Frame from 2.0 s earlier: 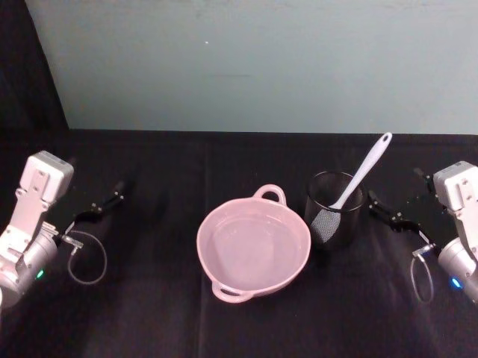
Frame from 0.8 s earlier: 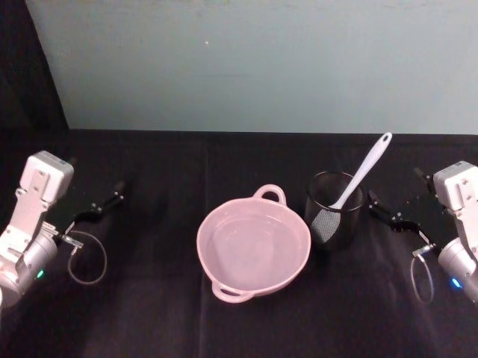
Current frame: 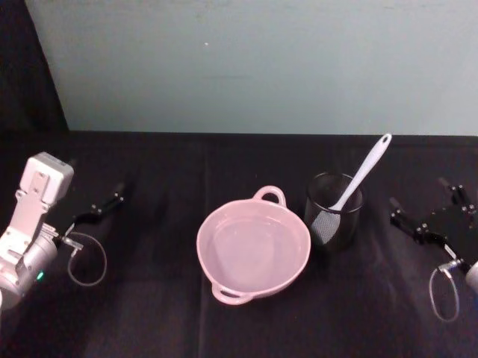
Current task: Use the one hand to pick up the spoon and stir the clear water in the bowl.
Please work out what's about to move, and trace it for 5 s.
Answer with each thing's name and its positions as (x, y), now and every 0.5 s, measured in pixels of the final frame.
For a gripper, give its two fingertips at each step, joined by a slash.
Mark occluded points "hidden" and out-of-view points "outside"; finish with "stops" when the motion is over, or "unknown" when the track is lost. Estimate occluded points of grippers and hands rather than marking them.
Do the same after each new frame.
white silicone spatula: (349, 191) (349, 191) (349, 191) (349, 191) (349, 185) (351, 161) (347, 141) (344, 137) (342, 137) (338, 135) (335, 134)
robot's right gripper: (394, 203)/(440, 183) (371, 171)/(406, 165) (353, 139)/(371, 148) (358, 143)/(368, 148) (372, 145)/(375, 146) (368, 114)/(372, 113) (346, 93)/(351, 90) (344, 94)/(349, 90) (345, 93)/(349, 90) (345, 93)/(350, 90) (334, 91)/(338, 87)

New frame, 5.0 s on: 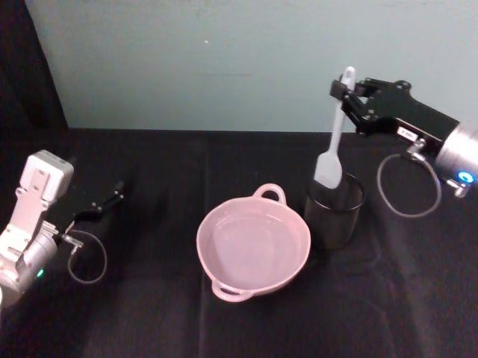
white silicone spatula: (335, 134) (284, 133) (253, 183) (237, 202) (237, 199) (272, 189) (248, 212) (226, 203) (263, 190) (263, 198) (244, 206)
robot's right gripper: (334, 91)/(338, 87) (277, 92)/(281, 87) (242, 145)/(246, 140) (229, 166)/(232, 162) (227, 157)/(231, 153) (267, 149)/(271, 145) (238, 177)/(241, 172) (219, 166)/(223, 161) (263, 144)/(267, 141) (261, 165)/(265, 161) (220, 175)/(224, 170)

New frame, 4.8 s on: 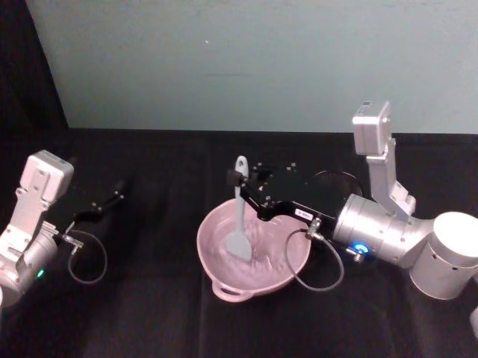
white silicone spatula: (240, 213) (251, 195) (266, 186) (262, 199) (229, 206) (256, 189) (273, 191) (251, 197) (233, 198) (269, 187) (258, 206)
robot's right gripper: (230, 178)/(233, 173) (228, 160)/(232, 156) (272, 141)/(276, 138) (257, 166)/(261, 162) (218, 170)/(221, 165) (253, 149)/(257, 145) (273, 151)/(277, 147) (237, 171)/(241, 166) (223, 156)/(227, 152) (269, 144)/(274, 140) (256, 167)/(260, 162)

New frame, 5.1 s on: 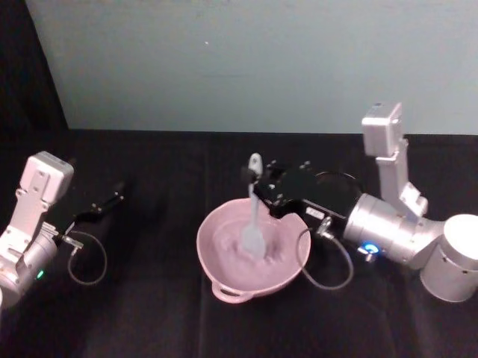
white silicone spatula: (254, 211) (223, 203) (262, 190) (261, 199) (235, 204) (251, 191) (257, 189) (236, 198) (297, 136) (331, 131) (341, 152)
robot's right gripper: (242, 175)/(246, 171) (214, 166)/(218, 162) (260, 147)/(265, 144) (262, 163)/(266, 159) (215, 175)/(219, 170) (244, 149)/(249, 145) (254, 164)/(258, 160) (227, 162)/(231, 157) (304, 92)/(309, 88) (344, 74)/(349, 71) (344, 110)/(348, 108)

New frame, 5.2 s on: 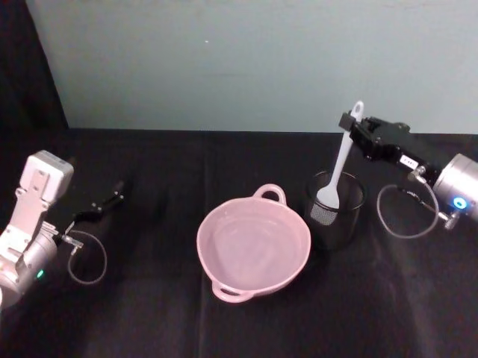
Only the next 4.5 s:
white silicone spatula: (338, 169) (341, 176) (345, 183) (349, 190) stops
robot's right gripper: (344, 124)/(348, 122) (349, 139)/(352, 138) (359, 148)/(368, 148) (362, 156)/(383, 155) (385, 176)/(417, 169) (386, 188)/(426, 172) (378, 193)/(416, 174) stops

